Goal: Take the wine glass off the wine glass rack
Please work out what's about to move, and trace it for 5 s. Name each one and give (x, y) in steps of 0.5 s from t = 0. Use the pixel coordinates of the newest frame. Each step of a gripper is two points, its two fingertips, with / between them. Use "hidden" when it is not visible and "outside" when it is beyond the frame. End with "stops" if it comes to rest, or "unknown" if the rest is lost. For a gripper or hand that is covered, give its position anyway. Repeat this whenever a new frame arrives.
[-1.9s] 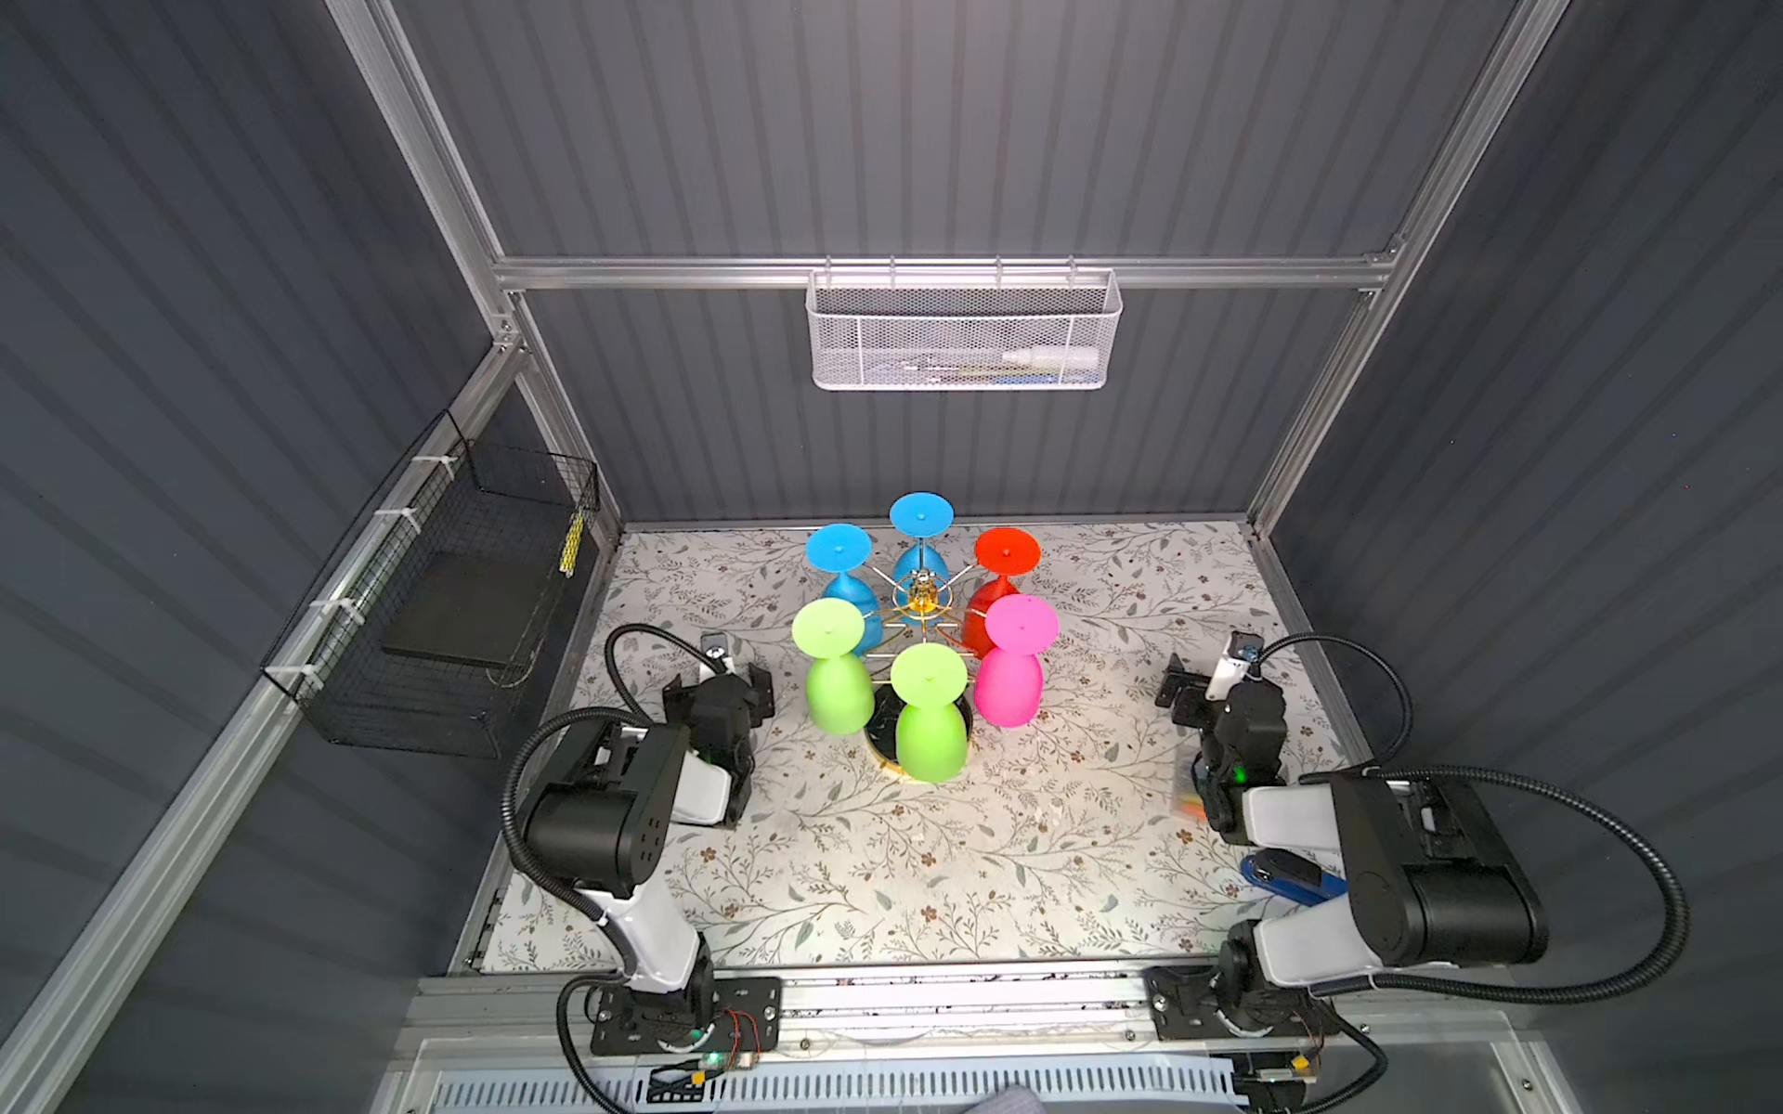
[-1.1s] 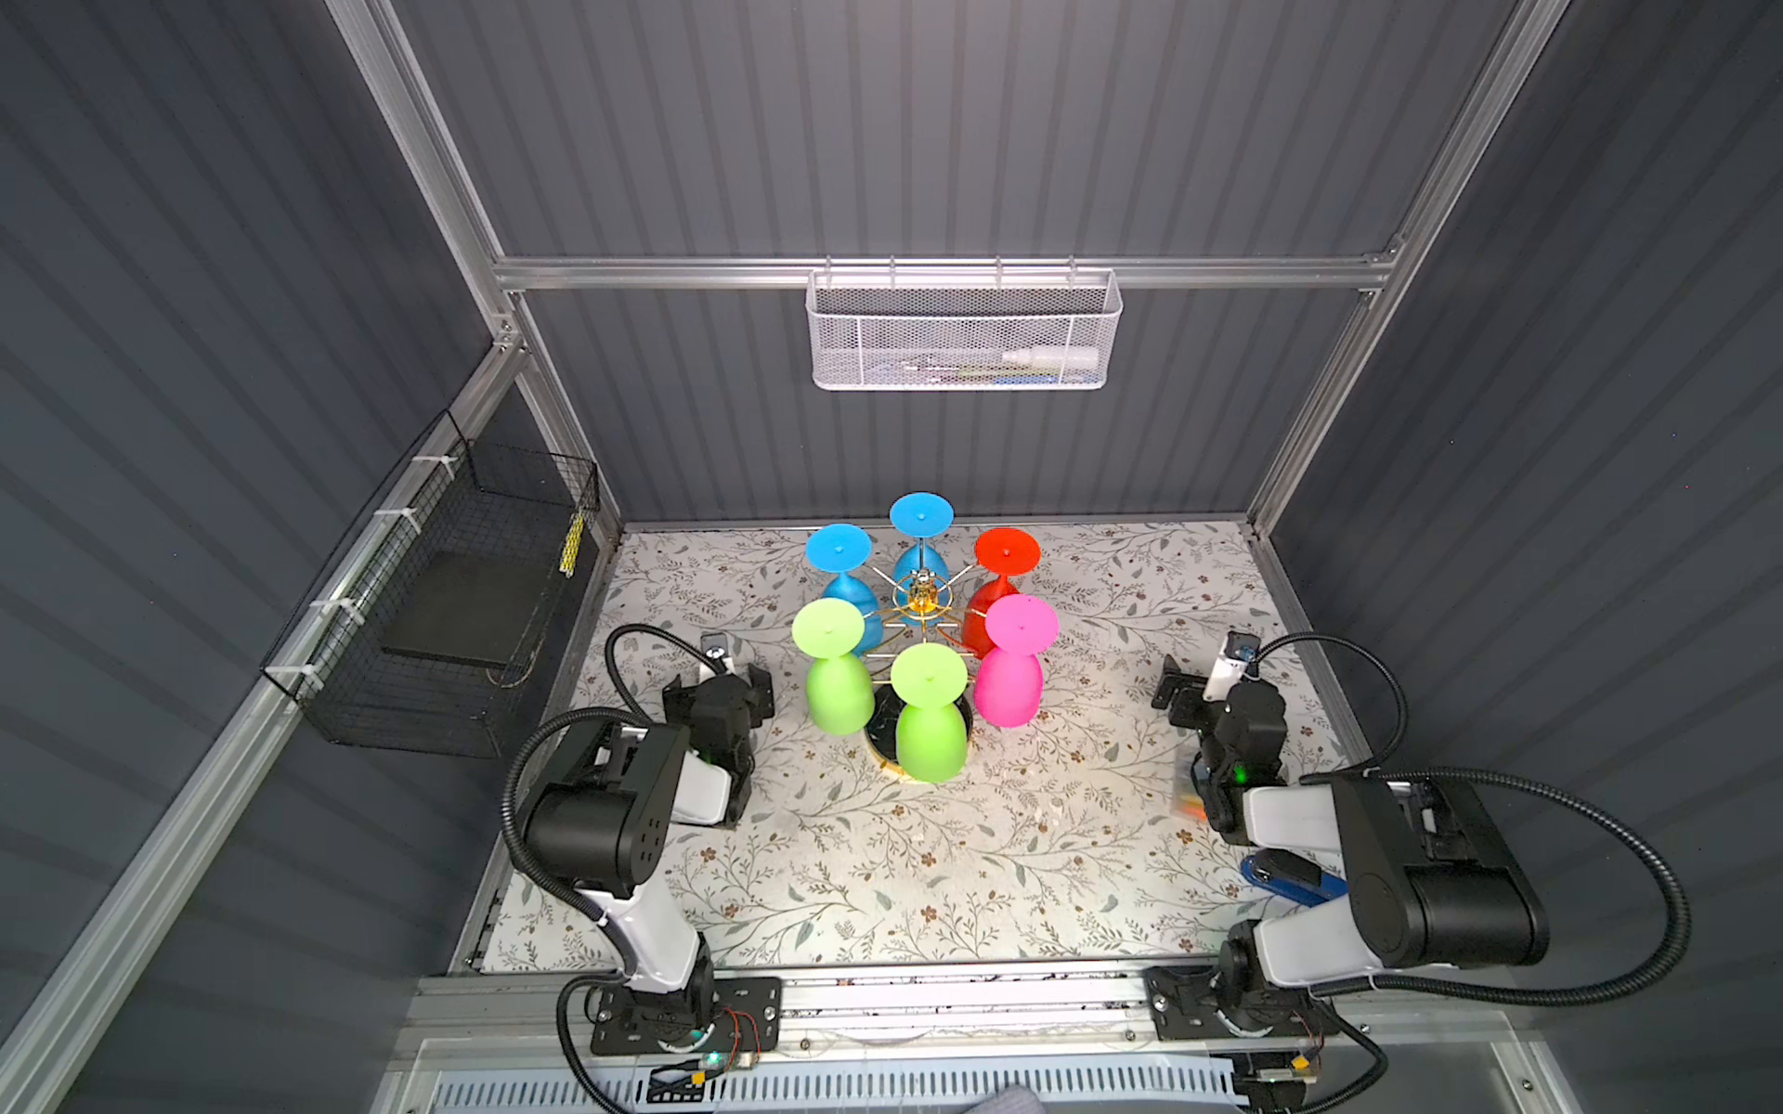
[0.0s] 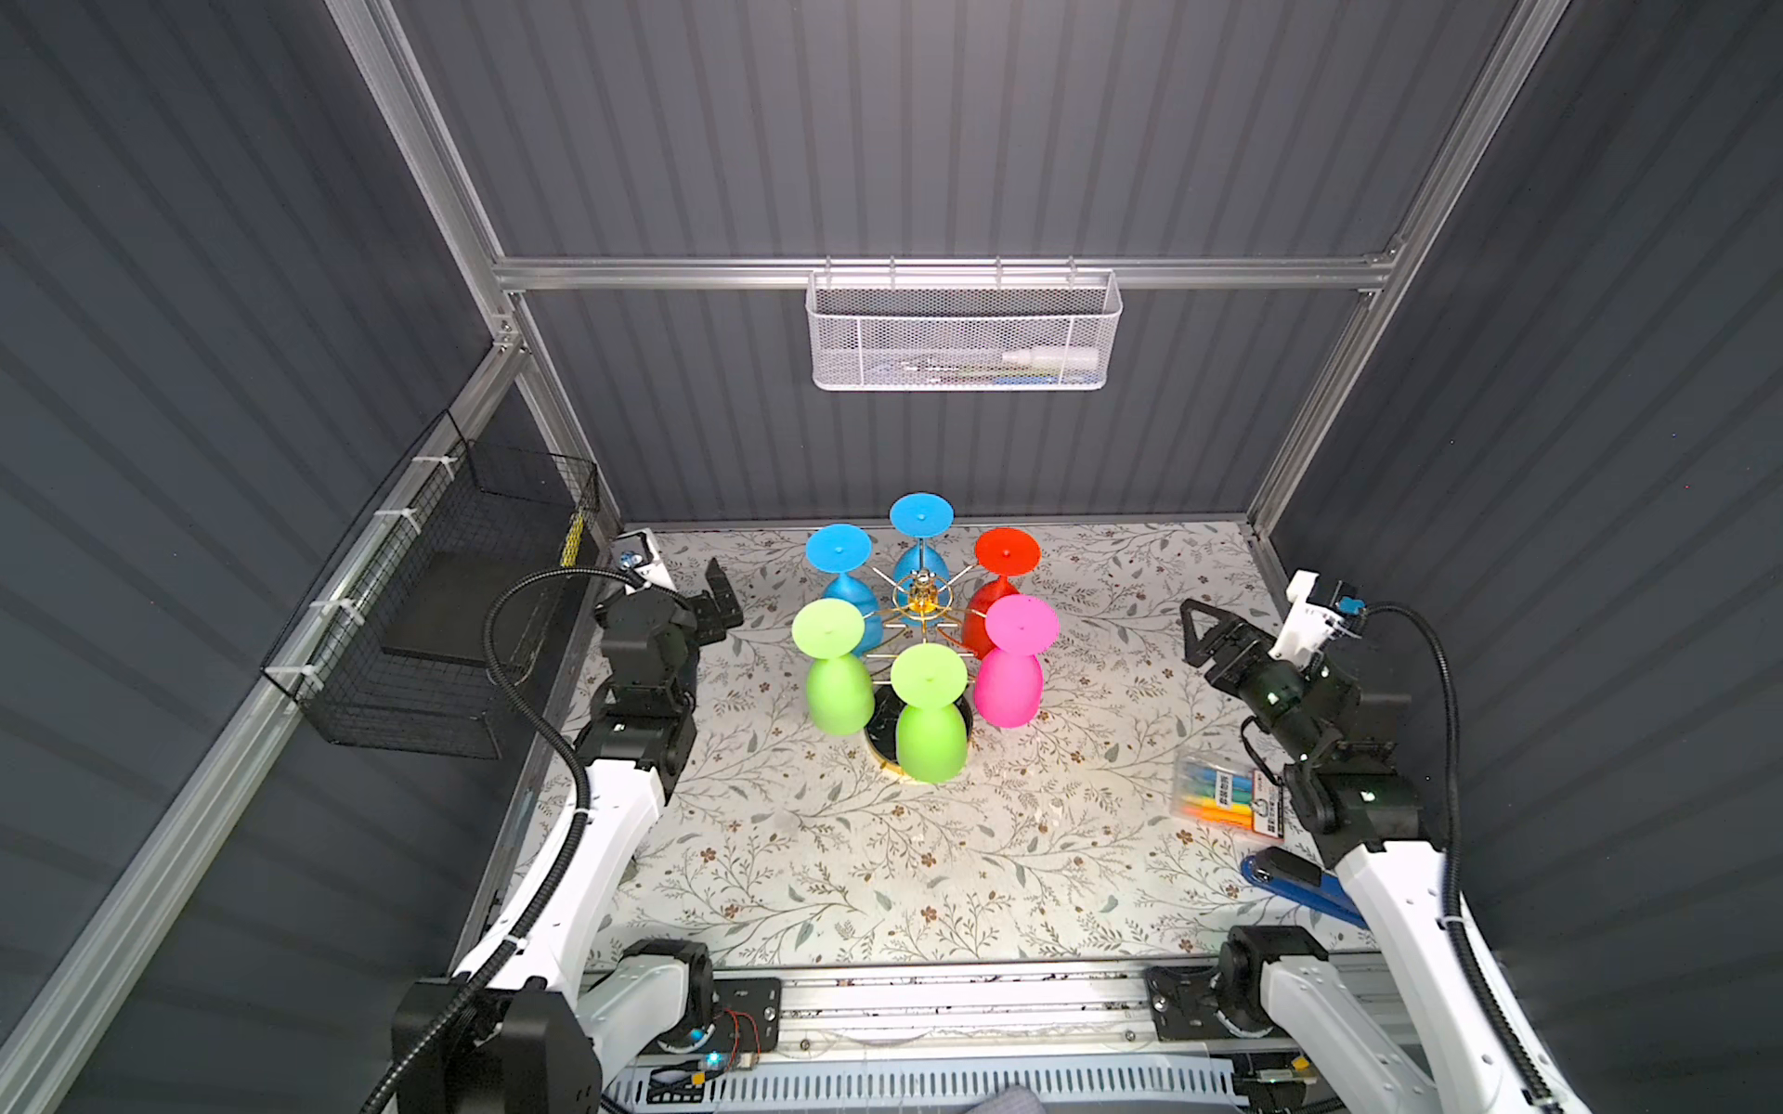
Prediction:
pink wine glass: (1014, 663) (1014, 663) (1014, 663) (1014, 663) (1014, 661) (1014, 652) (1011, 639) (1001, 631) (992, 636) (999, 651) (1061, 664)
robot's left gripper: (639, 582)/(716, 563) (675, 516)/(752, 514) (683, 516)/(760, 514) stops
robot's right gripper: (1186, 603)/(1225, 619) (1098, 607)/(1117, 618) (1053, 605)/(1067, 616) (1042, 606)/(1049, 613) (1044, 603)/(1045, 604) (1038, 599)/(1038, 599) (1034, 592)/(1034, 592) (1012, 582)/(1012, 582) (998, 582)/(998, 583) (1006, 598)/(1006, 598) (1053, 617)/(1053, 617)

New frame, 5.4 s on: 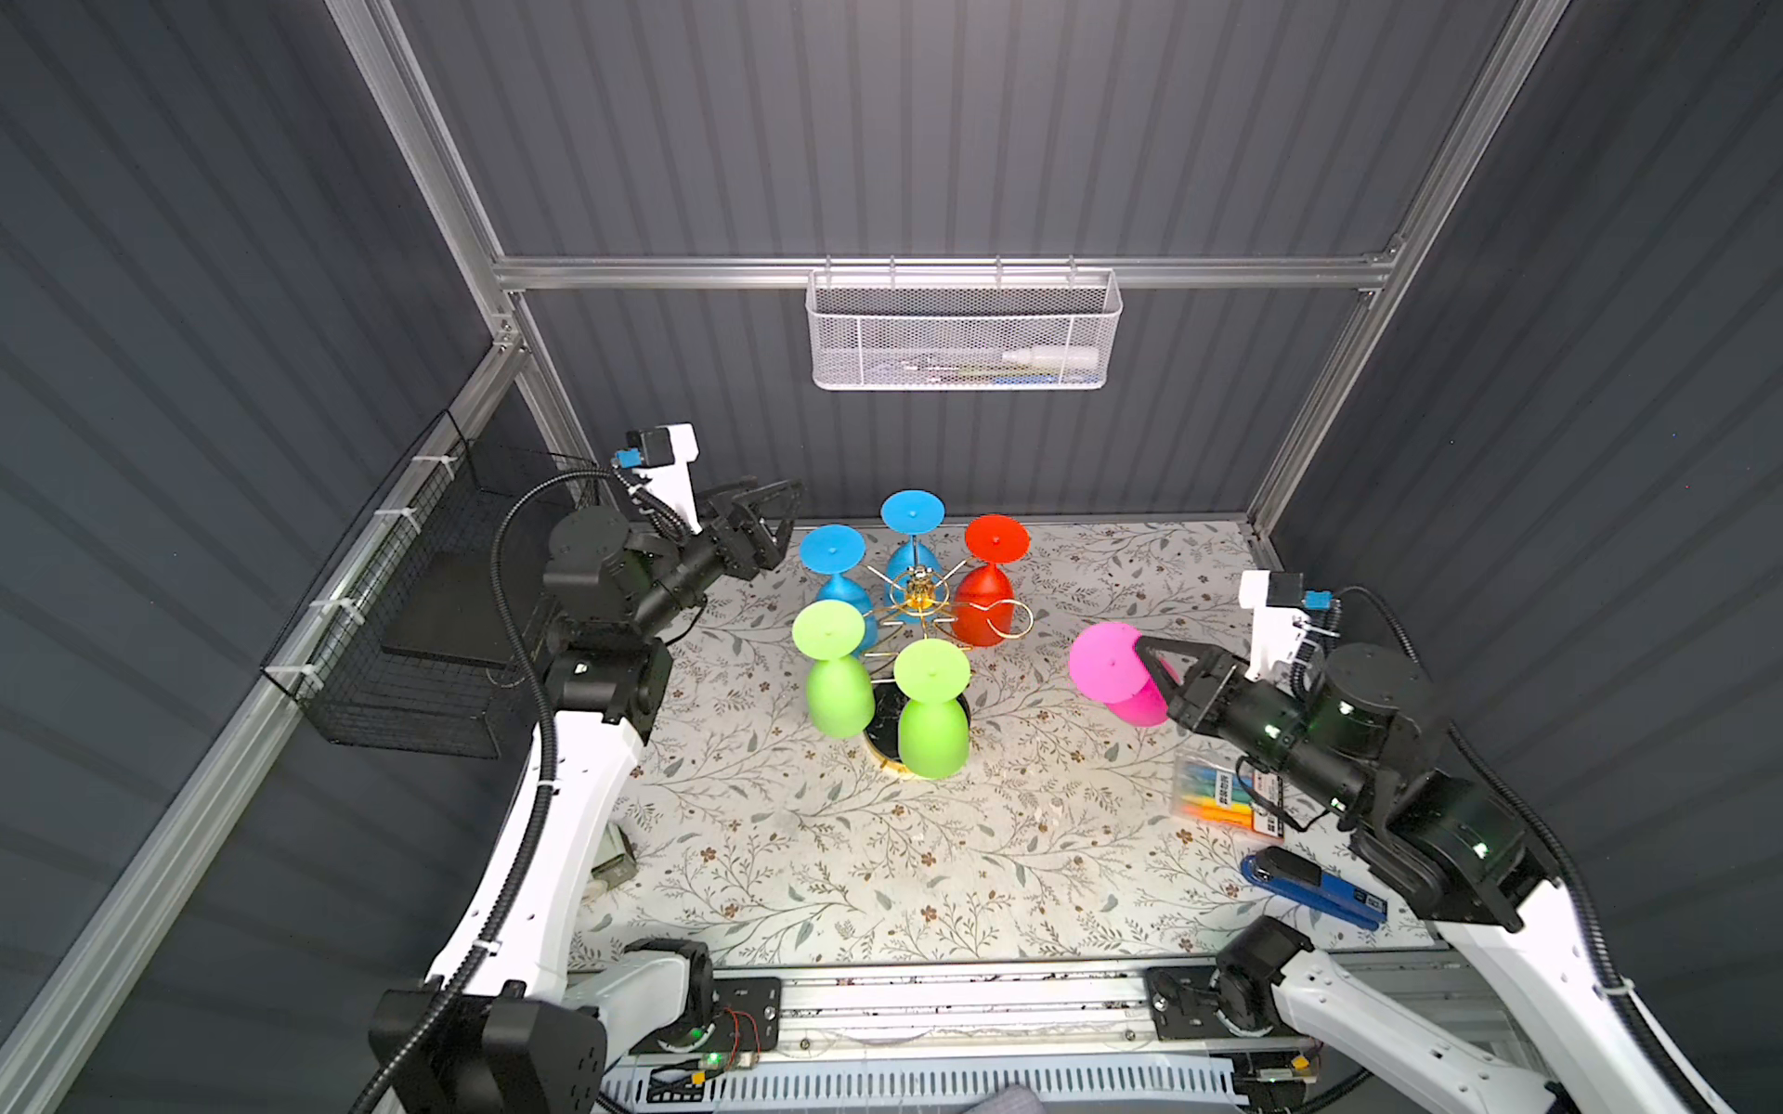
pink wine glass: (1123, 674) (1098, 590) (1052, 532) (1006, 525) (1007, 513) (1013, 507) (1011, 511) stops
robot's left gripper: (762, 482)/(805, 486) (910, 490)/(923, 508) (963, 513)/(964, 537) (988, 531)/(986, 545) (989, 531)/(989, 531) stops
robot's right gripper: (1136, 640)/(1137, 640) (1144, 545)/(1145, 545) (1065, 503)/(1065, 503) (1028, 498)/(1029, 498) (1031, 521)/(1050, 511) (1092, 583)/(1152, 548) (1026, 568)/(1090, 518) (989, 535)/(1055, 482) (973, 521)/(1036, 468) stops

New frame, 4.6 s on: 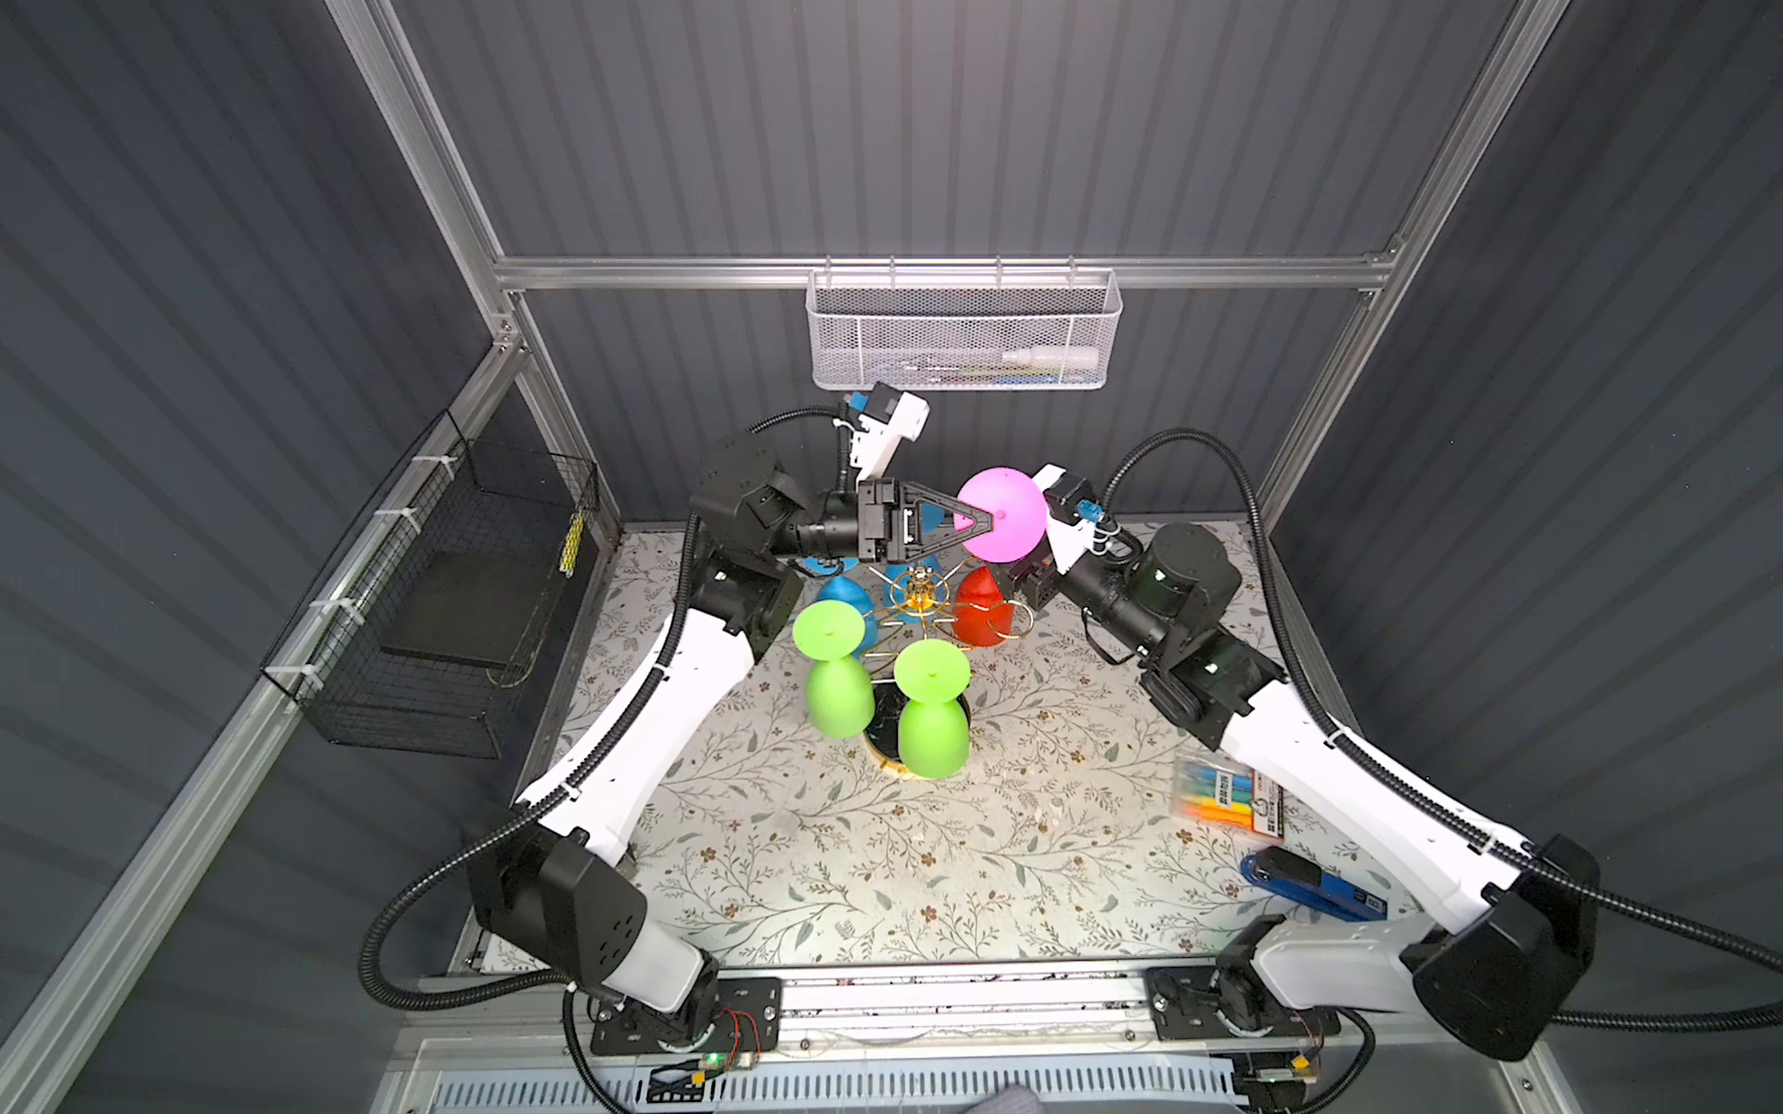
pink wine glass: (1003, 518) (1001, 520) (1000, 520) (1024, 522) (1074, 545) (1076, 579) (1034, 597) (1016, 598) (1007, 597) (1003, 549) (994, 514)
robot's left gripper: (990, 524)/(990, 524) (990, 530)/(989, 529) (989, 526)/(989, 526) (985, 512)/(981, 511) (900, 454)/(923, 476) (918, 478)/(942, 518) (952, 498)/(968, 541) (953, 499)/(966, 535) (963, 521)/(964, 523) (935, 493)/(936, 495) (897, 483)/(899, 484)
robot's right gripper: (974, 526)/(1027, 477) (974, 528)/(1035, 474) (971, 527)/(1034, 471) (977, 542)/(1031, 496) (1043, 572)/(1095, 537) (1025, 619)/(1071, 592) (991, 629)/(1034, 602) (968, 635)/(1010, 607) (963, 635)/(1005, 609) (990, 612)/(1043, 582) (1080, 605)/(1121, 585)

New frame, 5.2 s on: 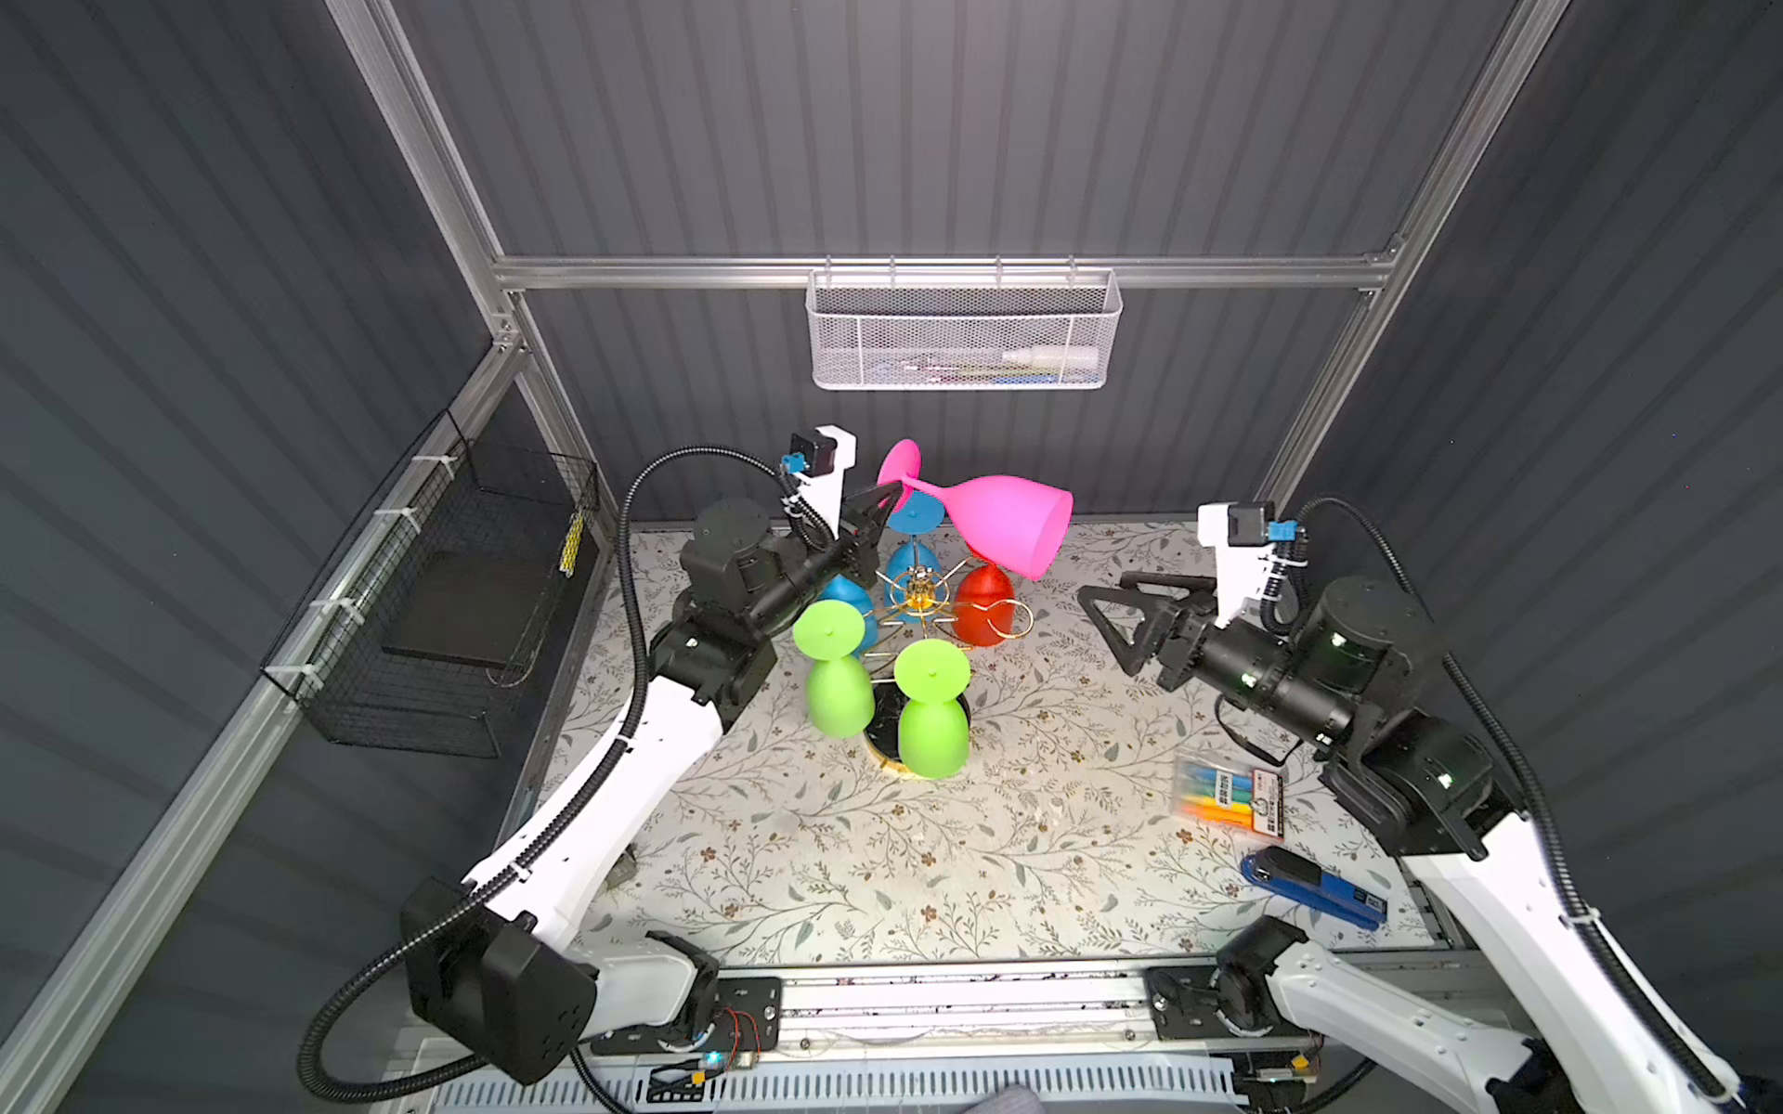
pink wine glass: (989, 512) (997, 528) (1003, 536) (1008, 529) (1060, 525) (1166, 541) (1145, 563) (1088, 568) (1068, 570) stops
robot's left gripper: (899, 486)/(901, 487) (910, 500)/(912, 501) (918, 507)/(920, 508) (914, 503)/(917, 504) (890, 486)/(934, 511) (759, 484)/(834, 498) (702, 504)/(786, 508) (684, 520)/(770, 522) stops
robot's right gripper: (1081, 593)/(1118, 576) (1077, 555)/(1103, 549) (1059, 539)/(1071, 537) (1057, 536)/(1058, 536) (1091, 540)/(1092, 540) (1263, 555)/(1264, 556) (1173, 568)/(1174, 568) (1114, 552)/(1115, 552) (1099, 559)/(1100, 559) (1087, 563)/(1102, 560) (1104, 487)/(1140, 490)

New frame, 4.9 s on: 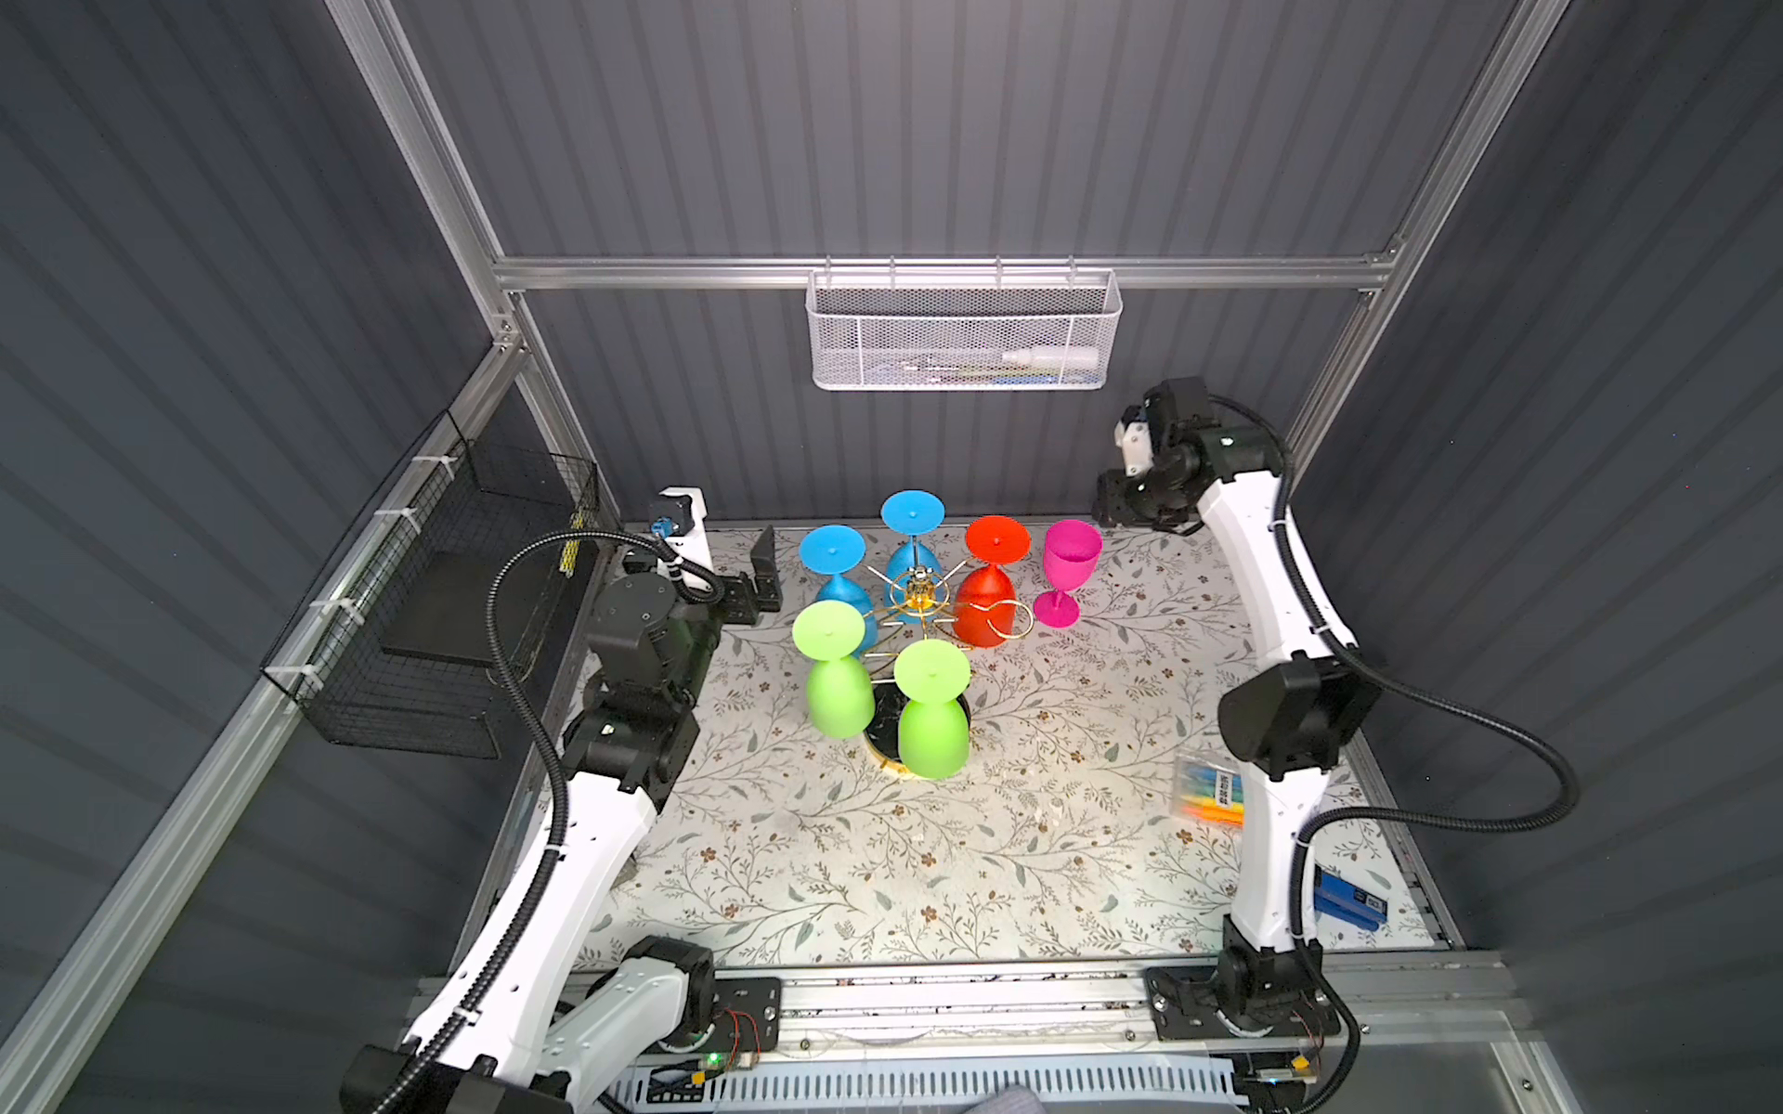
green wine glass: (933, 710) (933, 710) (933, 710) (933, 710) (933, 710) (933, 708) (949, 684) (944, 673) (937, 668) (932, 665) (926, 660)
robot's right gripper: (1093, 510)/(1127, 510) (1122, 556)/(1153, 564) (1061, 649)/(1087, 655) (983, 653)/(1005, 660) (951, 660)/(968, 666) (947, 660)/(953, 663) (953, 653)/(953, 653) (951, 641)/(951, 641) (943, 638)/(943, 638) (940, 628)/(940, 629) (931, 624)/(932, 624)

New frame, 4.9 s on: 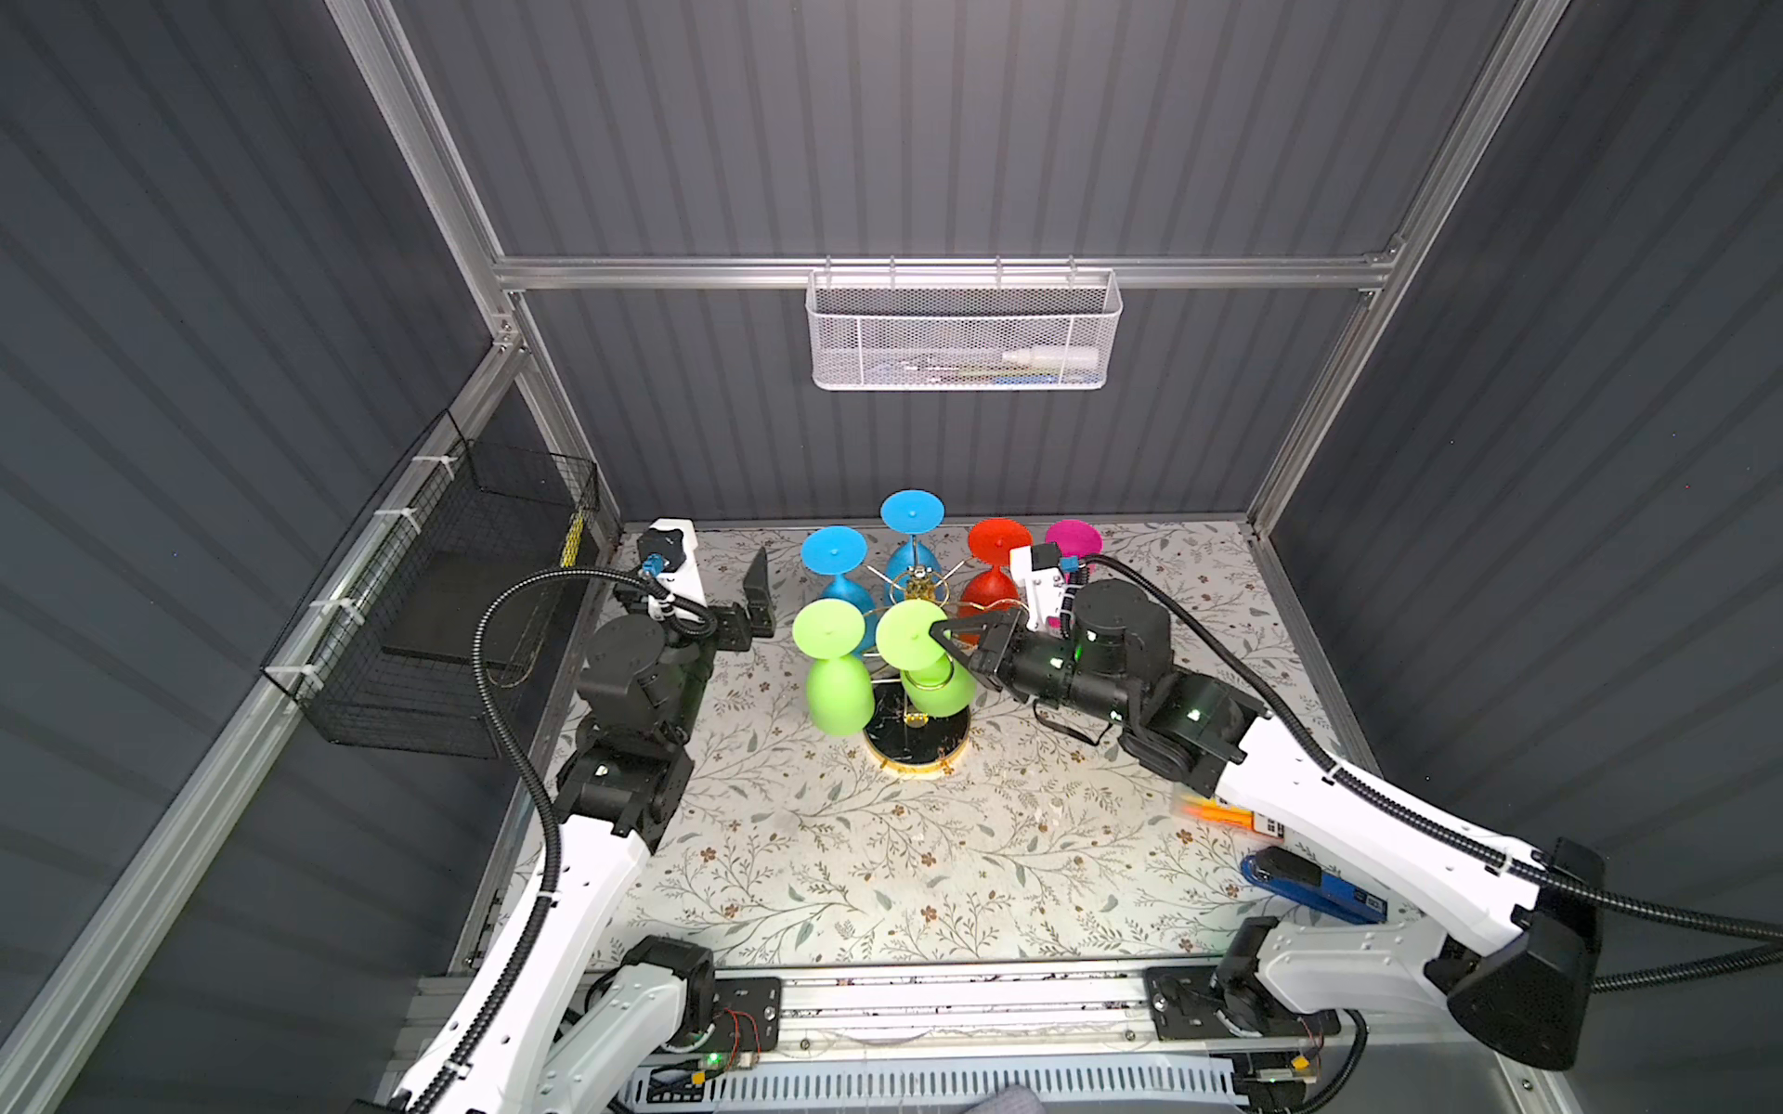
green wine glass: (928, 660) (914, 657) (910, 684) (945, 700) (1012, 662) (1067, 577) (1028, 529) (984, 518) (961, 524) (961, 518) (967, 499)
robot's left gripper: (675, 549)/(763, 553) (673, 548)/(761, 553) (673, 549)/(761, 553) (667, 550)/(755, 551) (694, 517)/(773, 519) (845, 503)/(878, 526) (904, 521)/(905, 560) (929, 525)/(927, 561) (938, 537)/(936, 557) (941, 544)/(941, 545) (945, 514)/(945, 515)
robot's right gripper: (932, 624)/(933, 625) (916, 620)/(917, 620) (901, 653)/(901, 653) (937, 670)/(937, 670) (1072, 663)/(1072, 663) (1135, 569)/(1135, 569) (1023, 531)/(1024, 531) (989, 520)/(990, 519) (967, 523)/(967, 523) (968, 534)/(969, 534) (1058, 579)/(1101, 543)

